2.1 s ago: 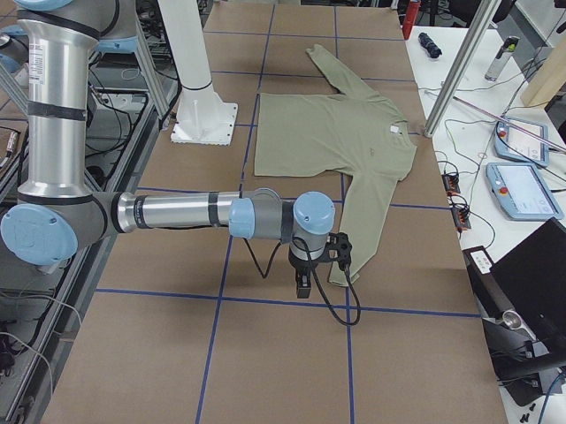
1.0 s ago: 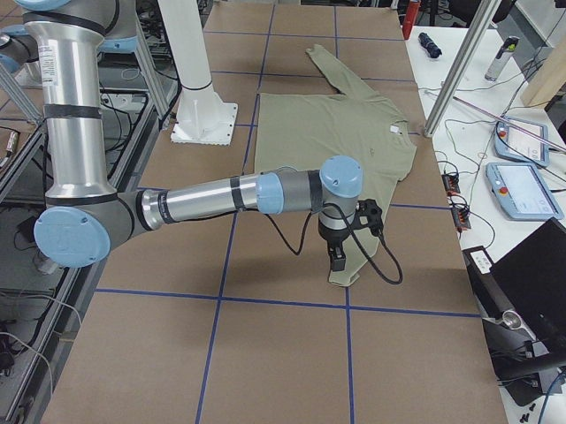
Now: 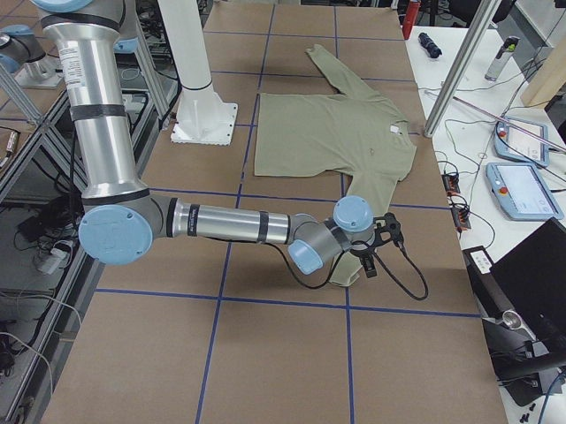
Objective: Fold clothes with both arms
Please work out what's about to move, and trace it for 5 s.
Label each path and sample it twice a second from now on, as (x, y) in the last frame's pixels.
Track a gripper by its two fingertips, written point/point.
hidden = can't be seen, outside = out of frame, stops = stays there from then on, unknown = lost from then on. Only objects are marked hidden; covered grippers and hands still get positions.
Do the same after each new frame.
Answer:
robot's right gripper: (361, 245)/(370, 271) (358, 259)/(364, 279) (353, 266)/(358, 282) (355, 272)/(359, 286) (355, 272)/(359, 285) (347, 274)/(350, 288) (344, 276)/(347, 287) (344, 278)/(346, 286) (348, 273)/(348, 274) (366, 237)/(366, 238) (374, 162)/(374, 162)

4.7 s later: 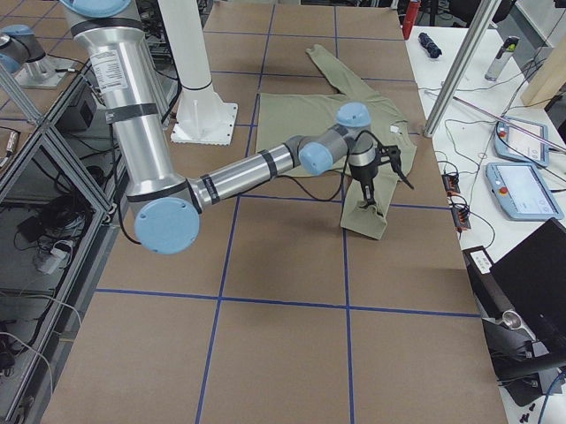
robot's left gripper: outside outside outside outside outside outside outside (322, 23)/(316, 30) (316, 37)/(310, 43) (318, 43)/(313, 48) (315, 48)/(312, 52)
robot's right gripper: (371, 204)/(371, 204) (374, 130)/(374, 130) (378, 88)/(378, 88) (363, 88)/(363, 88) (360, 77)/(360, 80) (368, 69)/(368, 78) (377, 84)/(379, 97) (373, 116)/(380, 133) (367, 122)/(374, 140) stops

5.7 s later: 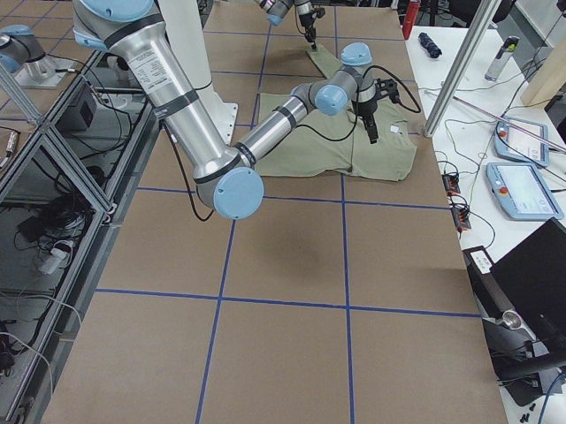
robot's left gripper: (314, 51)/(314, 51) (328, 52)/(328, 52) (353, 55)/(353, 55) (370, 82)/(370, 82) (371, 115)/(371, 115) (367, 132)/(368, 132) (361, 133)/(361, 140) (350, 102)/(346, 112) (322, 69)/(317, 77) (293, 69)/(290, 75) (268, 84)/(268, 87)
robot's right gripper: (367, 126)/(373, 143) (366, 131)/(372, 148) (369, 142)/(376, 160) (370, 166)/(379, 186) (367, 178)/(376, 199) (366, 181)/(374, 203) (367, 178)/(375, 200) (359, 155)/(364, 175) (317, 133)/(316, 152) (279, 138)/(276, 157) (272, 144)/(268, 163)

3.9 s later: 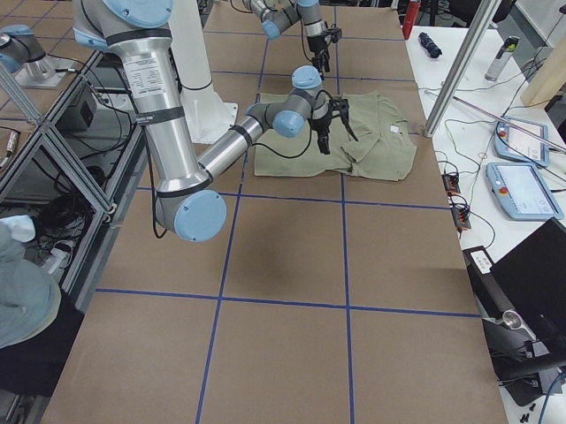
robot's left gripper: (328, 75)/(323, 83) (299, 67)/(295, 73) (271, 81)/(271, 85) (262, 91)/(262, 95) (261, 96)/(261, 100) (261, 96)/(261, 99) (261, 97)/(261, 100) (262, 97)/(262, 97) (270, 87)/(270, 87) (276, 82)/(276, 82) (277, 82)/(277, 82)
robot's right gripper: (328, 135)/(328, 154) (283, 136)/(280, 155) (272, 143)/(268, 162) (273, 145)/(269, 164) (273, 144)/(269, 164) (273, 144)/(269, 164) (273, 144)/(269, 164) (274, 146)/(269, 165) (275, 149)/(270, 167) (271, 160)/(264, 175) (266, 162)/(260, 176)

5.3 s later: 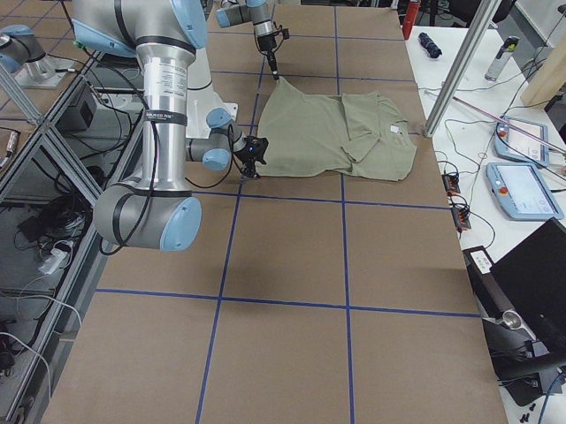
olive green long-sleeved shirt: (334, 134) (333, 131) (331, 127) (333, 128) (336, 134) (345, 133) (350, 134) stops
robot's left gripper: (277, 82)/(277, 82) (277, 82)/(277, 82) (276, 79)/(276, 79) (263, 45)/(263, 45) (294, 58)/(294, 58) (345, 62)/(345, 62) (365, 67)/(365, 68) (364, 88)/(364, 88) (360, 92)/(360, 93) (354, 77)/(351, 85) (331, 86)/(328, 93)
robot's right gripper: (265, 165)/(259, 178) (261, 170)/(260, 174) (260, 156)/(259, 156) (253, 126)/(253, 127) (287, 119)/(287, 120) (345, 124)/(345, 124) (388, 139)/(388, 139) (386, 153)/(386, 154) (382, 155)/(381, 157) (383, 152)/(384, 166) (381, 150)/(382, 166)

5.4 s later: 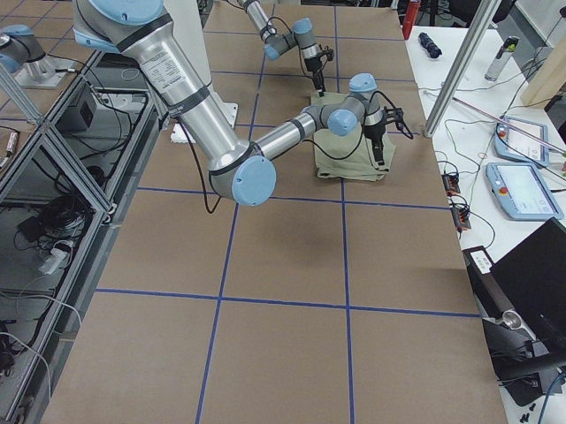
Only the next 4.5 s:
olive green long-sleeved shirt: (351, 137) (351, 137) (351, 137) (349, 131) (347, 123) (347, 116) (355, 109) (362, 102) stops
robot's left gripper: (324, 94)/(322, 98) (321, 96)/(319, 100) (318, 98)/(317, 99) (316, 100)/(315, 100) (321, 90)/(321, 90) (354, 70)/(354, 70) (380, 63)/(380, 63) (388, 57)/(387, 61) (381, 52)/(377, 62) (378, 52)/(374, 62)
robot's right gripper: (381, 149)/(382, 165) (381, 149)/(382, 165) (381, 149)/(382, 165) (381, 150)/(381, 166) (380, 149)/(381, 165) (380, 148)/(381, 164) (380, 147)/(381, 163) (377, 134)/(378, 150) (373, 110)/(372, 126) (366, 111)/(365, 125)

